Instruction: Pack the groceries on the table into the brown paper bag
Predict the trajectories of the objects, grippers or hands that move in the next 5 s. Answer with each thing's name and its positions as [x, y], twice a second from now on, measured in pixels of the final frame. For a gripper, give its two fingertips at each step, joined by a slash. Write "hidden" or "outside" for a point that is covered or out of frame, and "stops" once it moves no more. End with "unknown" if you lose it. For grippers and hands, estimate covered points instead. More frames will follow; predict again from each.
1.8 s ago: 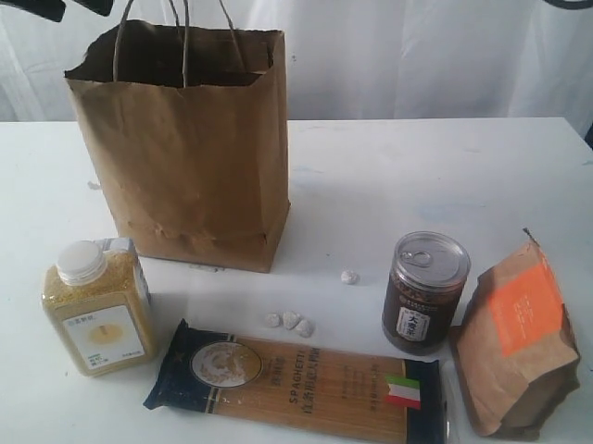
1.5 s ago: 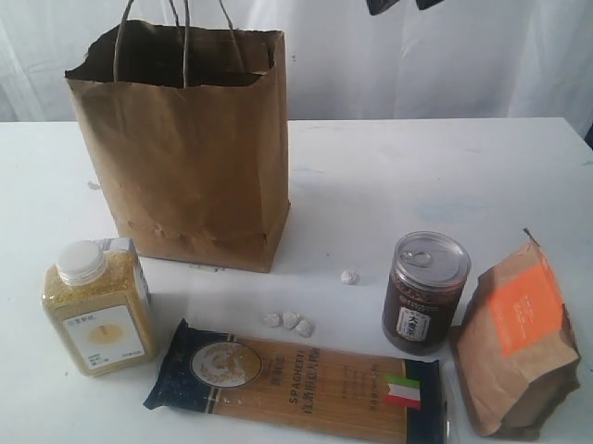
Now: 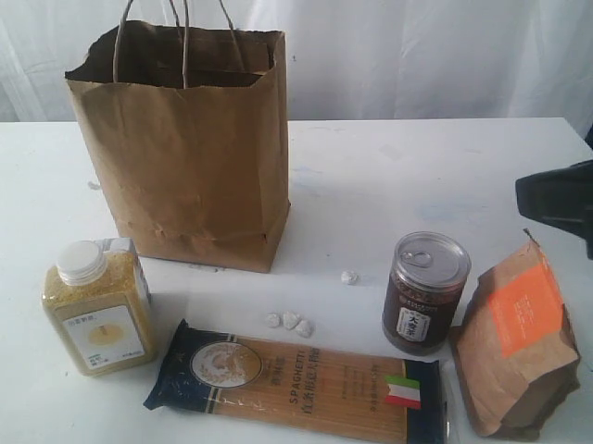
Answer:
dark can with silver pull-tab lid: [425, 293] [425, 293] [425, 293] [425, 293] [425, 293] [425, 293] [421, 298] [407, 176] [329, 71] [253, 8] [224, 14]
robot's right gripper: [515, 200]/[567, 184] [516, 192]/[568, 174] [469, 217]/[522, 197] [426, 205]/[481, 169] [399, 257]/[459, 208] [384, 289]/[443, 237] [392, 307]/[434, 267] [377, 193]/[428, 155] outside outside outside

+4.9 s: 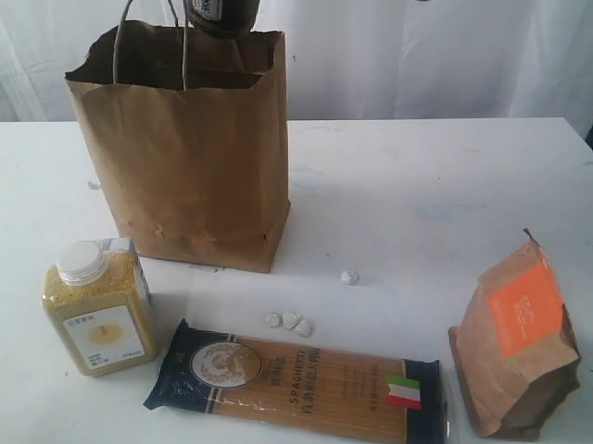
dark can with silver pull-tab lid: [225, 0] [222, 68] [213, 109] [199, 119] [192, 120] hidden hidden hidden hidden hidden hidden
brown paper bag with handles: [185, 145] [183, 146] [182, 147] [180, 147] [177, 148] [172, 150] stops
robot's right gripper: outside [183, 60]/[232, 23] [198, 85]/[246, 51] [146, 76]/[200, 52] [132, 82]/[188, 59] [125, 64]/[183, 38] [115, 52]/[184, 23] [132, 22]/outside outside outside [397, 73]/[471, 25]

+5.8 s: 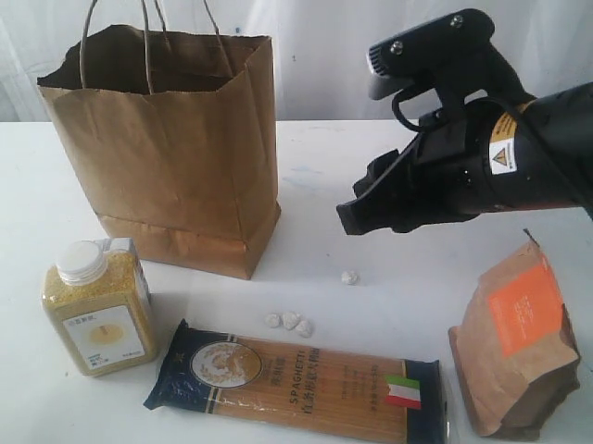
robot's right gripper: [359, 195]/[402, 174] [370, 212]/[409, 198] [354, 254]/[385, 237] [337, 270]/[366, 252] [336, 290]/[364, 271] [335, 289]/[359, 273] [340, 284]/[351, 276] [331, 179]/[342, 174] [248, 9]/[260, 3] [187, 26]/[206, 16] [184, 3]/outside

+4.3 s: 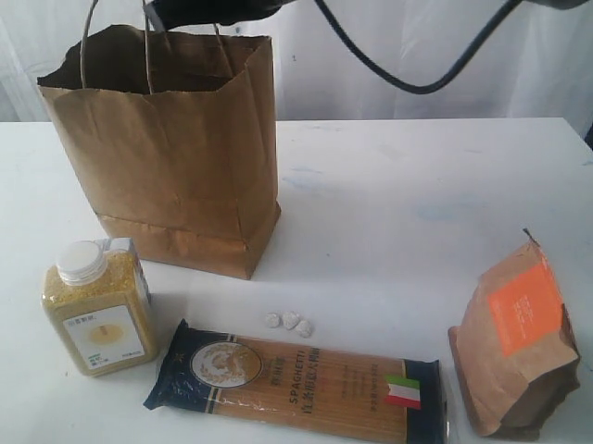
robot's right gripper: outside [172, 24]/outside [268, 11]/outside [352, 227]/[397, 198] [326, 293]/[361, 263] [298, 332]/[330, 301] [294, 343]/[321, 317] [304, 336]/[314, 326] [291, 251]/[298, 245] [224, 47]/[233, 42] [164, 42]/[208, 20]

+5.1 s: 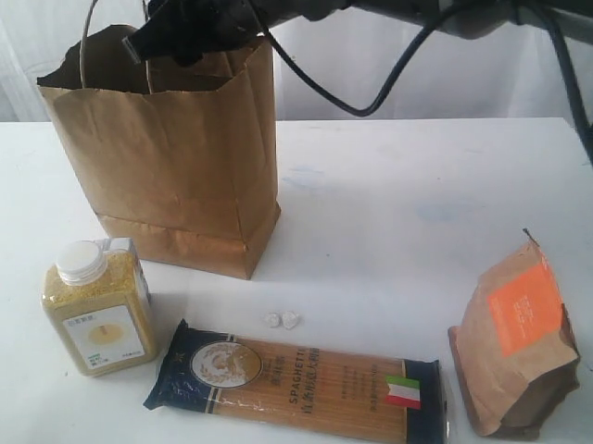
robot's right gripper: [164, 39]/[214, 15] [217, 2]/outside [320, 68]/[371, 39] [315, 263]/[352, 234] [294, 328]/[324, 300] [280, 319]/[310, 292] [276, 331]/[305, 304] [276, 336]/[305, 309] [280, 324]/[293, 312] [277, 271]/[288, 261] [243, 89]/[257, 82]

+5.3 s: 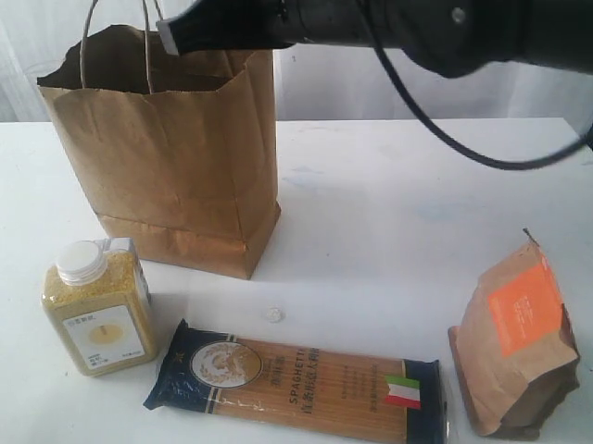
robot's right gripper: [202, 4]/outside [178, 6]/[189, 2] outside [261, 49]/[311, 26] [270, 279]/[315, 254] [253, 308]/[299, 284] [248, 327]/[294, 304] [263, 333]/[290, 318] [254, 328]/[286, 310] [257, 328]/[283, 311] [258, 306]/[268, 300]

